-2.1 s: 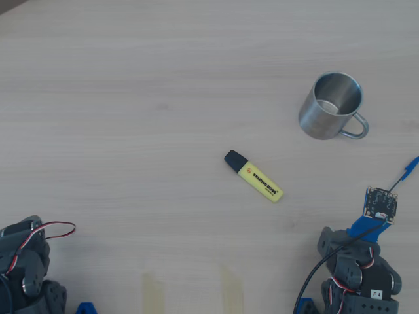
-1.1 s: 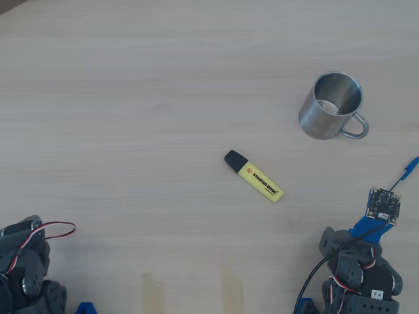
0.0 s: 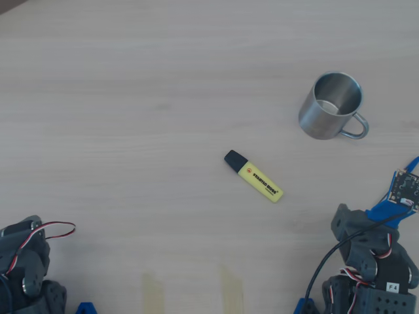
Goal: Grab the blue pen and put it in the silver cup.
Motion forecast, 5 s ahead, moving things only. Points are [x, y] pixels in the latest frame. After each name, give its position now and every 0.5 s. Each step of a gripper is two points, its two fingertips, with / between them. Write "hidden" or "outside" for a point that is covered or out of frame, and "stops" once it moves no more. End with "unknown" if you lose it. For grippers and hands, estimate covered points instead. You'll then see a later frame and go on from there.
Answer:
gripper: [349, 195]/[361, 219] [369, 165]/[378, 191] [396, 153]/[402, 181] [393, 142]/[399, 169] [392, 138]/[398, 164] [396, 149]/[400, 175] [388, 156]/[393, 182] [384, 161]/[389, 187] [377, 174]/[382, 200] [377, 175]/[382, 200] [380, 173]/[382, 188]

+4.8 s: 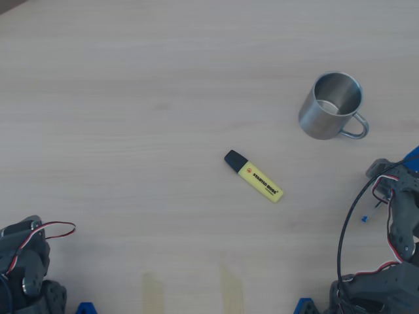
blue ballpoint pen: [392, 188] [386, 183] [380, 179] [379, 179] [376, 181] [375, 161] [374, 128] [372, 105] [372, 85] [371, 76] [369, 72]
gripper: [378, 175]/[383, 198] [380, 174]/[381, 182] [379, 175]/[380, 178] [379, 175]/[379, 177] [377, 175]/[378, 176] [378, 147]/[379, 149] [377, 121]/[377, 123] [380, 96]/[380, 98] [375, 81]/[376, 82] [375, 74]/[376, 75] [375, 72]/[376, 73]

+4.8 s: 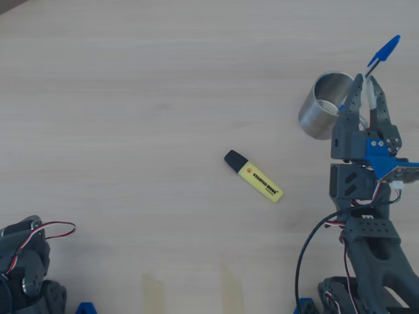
blue ballpoint pen: [369, 73] [369, 71] [367, 64] [362, 50] [355, 46] [356, 55] [357, 66] [355, 75] [357, 75] [336, 79] [333, 78]
gripper: [372, 72]/[373, 73] [374, 74]/[376, 75] [369, 63]/[370, 63] [365, 47]/[366, 47] [355, 46]/[357, 47] [359, 55]/[361, 56] [359, 69]/[360, 70] [358, 78]/[359, 79] [359, 78]/[360, 79] [359, 77]/[370, 86] [350, 83]/[367, 100]

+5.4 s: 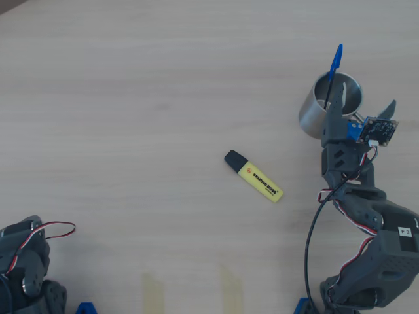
gripper: [348, 83]/[365, 99] [342, 91]/[358, 110] [347, 103]/[364, 121] [347, 126]/[362, 144] [338, 142]/[354, 160] [334, 165]/[351, 185] [326, 189]/[345, 212] [322, 215]/[342, 240] [321, 223]/[342, 249] [320, 223]/[337, 242] [320, 224]/[331, 234]

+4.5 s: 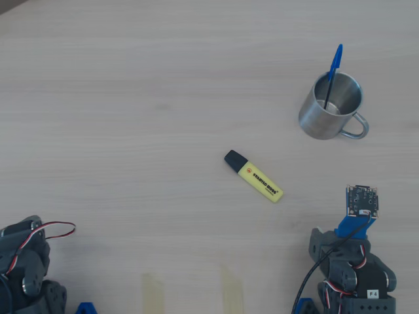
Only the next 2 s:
gripper: [320, 223]/[337, 242] [320, 224]/[331, 234] [321, 224]/[321, 225] stops

